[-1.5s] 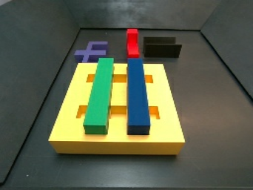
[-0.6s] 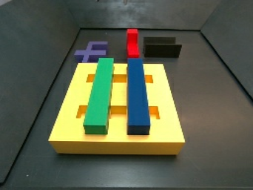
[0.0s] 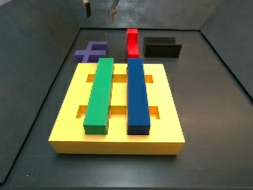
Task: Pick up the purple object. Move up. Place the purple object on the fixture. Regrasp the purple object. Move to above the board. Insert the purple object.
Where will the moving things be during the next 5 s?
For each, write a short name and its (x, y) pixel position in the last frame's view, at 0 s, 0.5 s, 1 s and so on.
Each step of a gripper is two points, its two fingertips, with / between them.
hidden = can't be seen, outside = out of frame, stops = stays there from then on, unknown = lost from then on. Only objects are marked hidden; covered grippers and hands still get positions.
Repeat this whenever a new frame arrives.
white robot gripper: (89, 16)/(112, 22) (87, 22)/(103, 30) (85, 28)/(95, 39) (82, 35)/(85, 48) (79, 41)/(77, 56) (80, 45)/(76, 60) (81, 47)/(77, 62) (83, 49)/(79, 63) (83, 51)/(80, 64) (82, 53)/(81, 61) (82, 54)/(82, 60)

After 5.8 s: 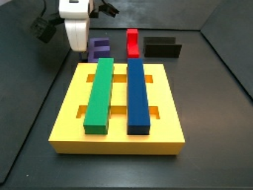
purple three-legged block: (94, 51) (94, 42) (94, 31) (100, 21) (110, 13) (120, 5) (128, 1) (135, 0) (140, 1) (143, 2) (147, 2)
white robot gripper: (85, 53)/(84, 59) (84, 42)/(83, 48) (82, 31)/(82, 37) (88, 21)/(87, 26) (97, 12)/(96, 17) (106, 3)/(105, 7) (111, 1)/(113, 4) (116, 0)/(122, 1) (121, 0)/(130, 0) (124, 0)/(135, 0) (130, 0)/(144, 0)

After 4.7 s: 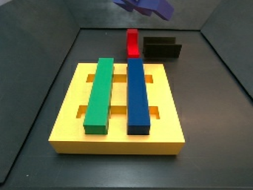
purple three-legged block: (144, 3) (149, 1) (156, 0) (161, 0) (164, 0) (169, 4) (175, 15) (179, 25) (173, 36) (166, 39) (165, 40)
white robot gripper: (125, 0)/(137, 0) (134, 0)/(148, 0) (145, 0)/(161, 0) (153, 0)/(169, 0) (157, 0)/(173, 0) (162, 3)/(178, 3) (170, 12)/(185, 12) (175, 23)/(189, 22) (169, 34)/(182, 33) (161, 38)/(174, 38) (161, 37)/(177, 37)

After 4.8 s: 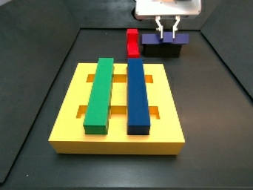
white robot gripper: (162, 39)/(174, 38) (159, 35)/(182, 34) (159, 32)/(187, 31) (160, 32)/(187, 30) (158, 32)/(185, 29) (156, 35)/(182, 28) (156, 35)/(181, 29) (156, 36)/(181, 31) (157, 38)/(182, 35) (158, 39)/(183, 37) (158, 39)/(183, 37)

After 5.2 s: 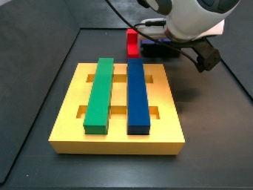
purple three-legged block: (165, 40) (165, 40) (166, 40) (167, 40) (169, 39) (169, 36) (172, 19) hidden hidden (113, 0) (112, 0)
white robot gripper: (158, 39)/(183, 37) (158, 40)/(183, 38) (160, 39)/(180, 38) (163, 38)/(177, 38) (165, 38)/(178, 37) (165, 34)/(177, 34) (168, 17)/(181, 17) outside outside outside outside

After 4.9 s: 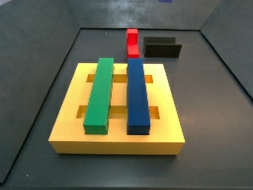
purple three-legged block: (112, 0) (112, 2) (115, 48) (114, 70) (115, 77) (118, 76) (118, 80) (116, 87) (117, 91) (116, 93) (117, 95)
white robot gripper: outside (96, 0)/(128, 0) (100, 38)/(129, 39) (100, 62)/(126, 63) (101, 71)/(127, 71) (105, 70)/(131, 71) (106, 74)/(131, 75) (104, 82)/(128, 82) (105, 86)/(129, 87) (105, 87)/(128, 88) (106, 89)/(129, 90)

